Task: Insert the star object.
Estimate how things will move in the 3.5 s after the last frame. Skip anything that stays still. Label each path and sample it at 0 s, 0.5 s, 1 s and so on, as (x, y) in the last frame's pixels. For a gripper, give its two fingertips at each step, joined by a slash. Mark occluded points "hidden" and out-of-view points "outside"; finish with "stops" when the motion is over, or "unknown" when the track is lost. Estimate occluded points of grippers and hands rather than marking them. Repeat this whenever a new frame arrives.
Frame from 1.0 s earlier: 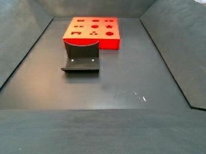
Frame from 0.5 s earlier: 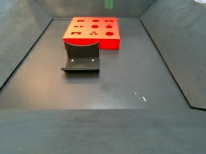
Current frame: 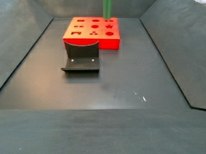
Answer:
green star peg: (107, 6) (107, 10) (106, 11) (109, 11) (110, 12) (109, 14) (109, 17) (109, 18)
robot gripper: outside outside outside outside outside (105, 4)/(113, 5) (104, 11)/(113, 12) (104, 12)/(112, 13)

